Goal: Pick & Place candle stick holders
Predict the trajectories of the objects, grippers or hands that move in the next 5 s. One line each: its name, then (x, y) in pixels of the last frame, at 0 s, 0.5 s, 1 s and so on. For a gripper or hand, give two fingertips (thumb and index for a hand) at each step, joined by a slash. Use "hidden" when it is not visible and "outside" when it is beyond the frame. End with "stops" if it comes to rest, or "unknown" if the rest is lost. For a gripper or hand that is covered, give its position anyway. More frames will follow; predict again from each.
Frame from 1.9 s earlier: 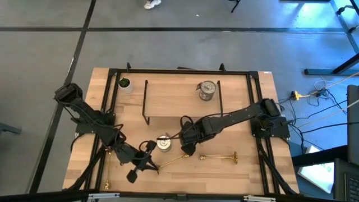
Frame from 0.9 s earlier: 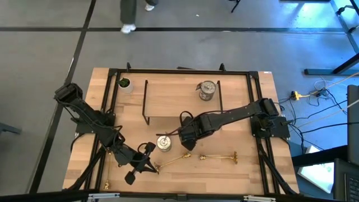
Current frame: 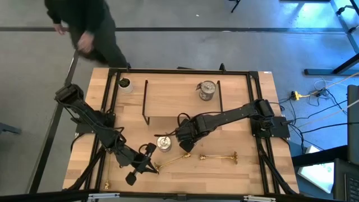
hand on the right: (79, 48)/(82, 52) (18, 107)/(20, 112) outside outside outside outside outside outside outside outside outside
robot's right gripper: (189, 141)/(196, 131) (185, 141)/(193, 131) (184, 145)/(191, 135) (185, 149)/(190, 137) (189, 145)/(195, 133) (188, 144)/(195, 131) (187, 143)/(194, 130) (188, 144)/(195, 131) (189, 146)/(196, 133) (186, 145)/(193, 132) (187, 146)/(193, 133)

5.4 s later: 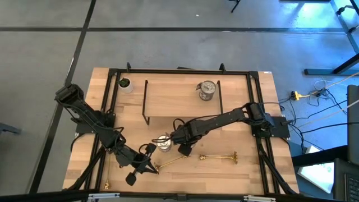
glass jar candle with tag: (189, 140) (189, 143) (185, 135) (187, 114) (185, 98) (184, 94) stops
robot's left gripper: (157, 173)/(157, 173) (157, 173)/(157, 173) (158, 173)/(158, 173) (161, 168)/(161, 169) (165, 158)/(165, 158) (165, 159)/(165, 159) (164, 161)/(164, 161) (163, 163)/(163, 163) stops
robot's right gripper: (187, 146)/(193, 135) (188, 149)/(194, 137) (186, 142)/(190, 128) (189, 120)/(191, 106) (188, 101)/(191, 88) (184, 100)/(186, 87) (183, 97)/(186, 85) stops

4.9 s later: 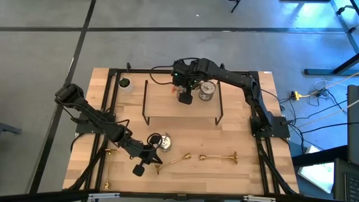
robot's right gripper: (182, 97)/(186, 83) (182, 97)/(186, 84) (179, 98)/(182, 84) (177, 97)/(179, 83) (173, 94)/(176, 80) (172, 95)/(175, 80) (189, 102)/(192, 86) (189, 101)/(190, 95) (186, 101)/(186, 101) (183, 101)/(183, 101) (184, 97)/(184, 97)

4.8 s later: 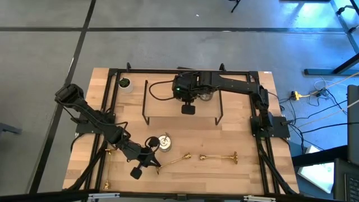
robot's left gripper: (161, 166)/(160, 167) (161, 166)/(161, 167) (162, 168)/(162, 168) (163, 171)/(163, 171) (170, 161)/(170, 161) (180, 169)/(180, 169) (171, 158)/(171, 158) (140, 158)/(140, 158) (119, 171)/(120, 171) (112, 166)/(116, 168) (109, 167)/(115, 169)
robot's right gripper: (184, 97)/(184, 97) (185, 103)/(185, 103) (188, 129)/(188, 129) (197, 154)/(197, 153) (203, 170)/(203, 170) (212, 167)/(212, 167) (205, 175)/(205, 175) stops

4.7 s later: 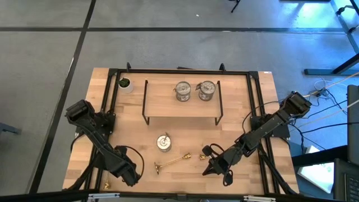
gold candlestick holder: (108, 169) (108, 169) (108, 169) (108, 169) (108, 168) (107, 167) (124, 158) (146, 146) (159, 135) (158, 130) (165, 128)
robot's left gripper: (109, 166)/(115, 168) (108, 166)/(114, 167) (107, 165)/(113, 166) (106, 164)/(111, 166) (106, 166)/(111, 167) (108, 166)/(110, 166) (118, 164)/(118, 164) (147, 149)/(147, 150) (159, 131)/(160, 131) (157, 121)/(157, 121) (177, 147)/(177, 148)
robot's right gripper: (203, 174)/(202, 174) (202, 174)/(202, 174) (202, 174)/(202, 174) (202, 174)/(202, 174) (202, 174)/(202, 174) (202, 174)/(202, 174) (203, 175)/(203, 175) (207, 180)/(206, 180) (210, 189)/(210, 188) (198, 173)/(195, 162) (199, 180)/(196, 169)

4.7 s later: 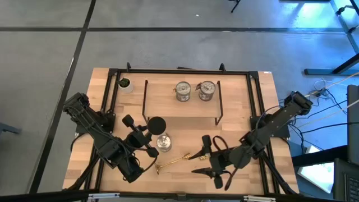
gold candlestick holder: (158, 129) (170, 127) (182, 125) (186, 121) (184, 116) (184, 114) (190, 113) (190, 114) (189, 116) (191, 117) (193, 118)
robot's left gripper: (158, 122)/(159, 122) (184, 164)/(184, 164) (195, 133)/(195, 133) (188, 123)/(188, 123) (186, 117)/(186, 118) (187, 116)/(187, 117) (192, 116)/(192, 117) (192, 117)/(192, 118) (191, 119)/(191, 119) (195, 124)/(195, 124) (196, 122)/(196, 122)
robot's right gripper: (192, 172)/(189, 160) (210, 190)/(205, 179) (211, 177)/(210, 166) (200, 157)/(198, 147) (206, 121)/(205, 112) (208, 125)/(205, 116) (199, 124)/(197, 116) (194, 124)/(192, 116) stops

